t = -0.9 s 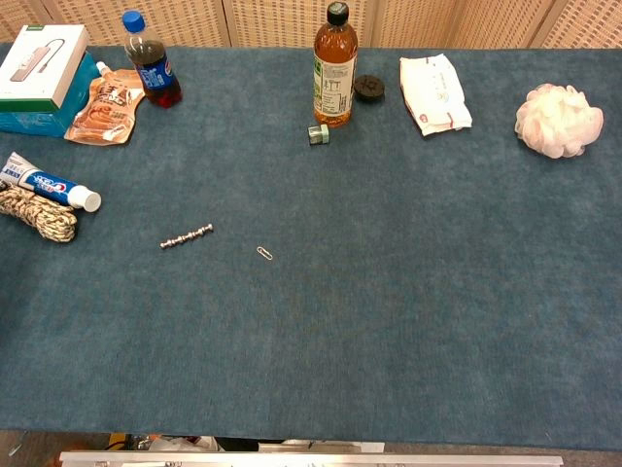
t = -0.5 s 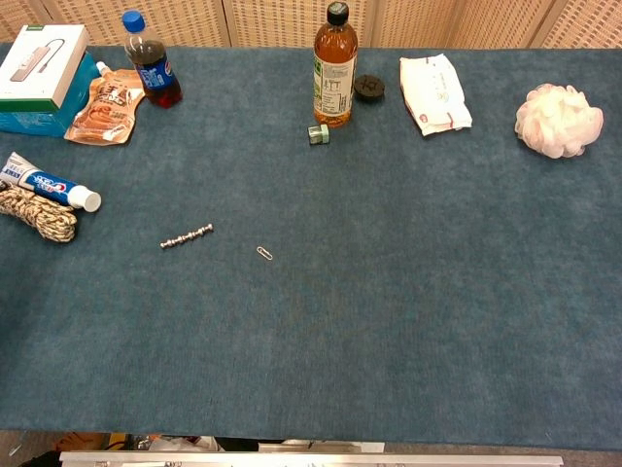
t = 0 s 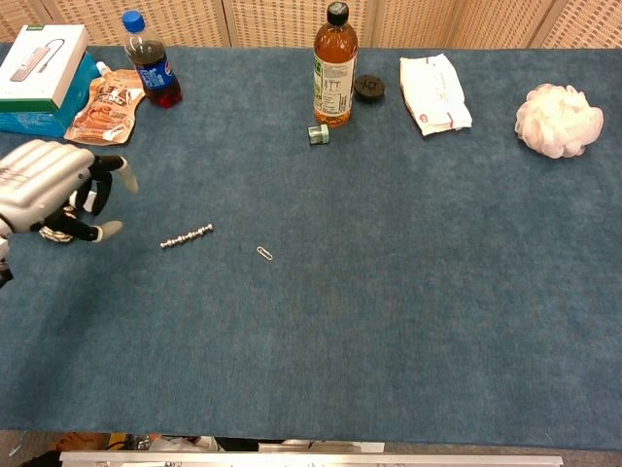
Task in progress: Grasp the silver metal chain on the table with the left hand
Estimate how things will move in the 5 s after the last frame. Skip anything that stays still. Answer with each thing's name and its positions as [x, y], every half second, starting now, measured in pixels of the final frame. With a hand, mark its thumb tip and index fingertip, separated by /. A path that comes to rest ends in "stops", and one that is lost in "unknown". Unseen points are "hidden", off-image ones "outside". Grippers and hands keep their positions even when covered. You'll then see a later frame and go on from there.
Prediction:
silver beaded metal chain: [187, 236] [187, 236] [187, 236] [184, 225] stops
left robot hand: [120, 226]/[134, 190] [164, 246]/[172, 219] [176, 245]/[186, 216] [167, 223]/[178, 194] [161, 237]/[174, 205] [163, 225]/[173, 194] [163, 220]/[173, 189] [166, 222]/[173, 198] [170, 221]/[173, 207] [171, 222]/[173, 211] [173, 223]/[174, 213]

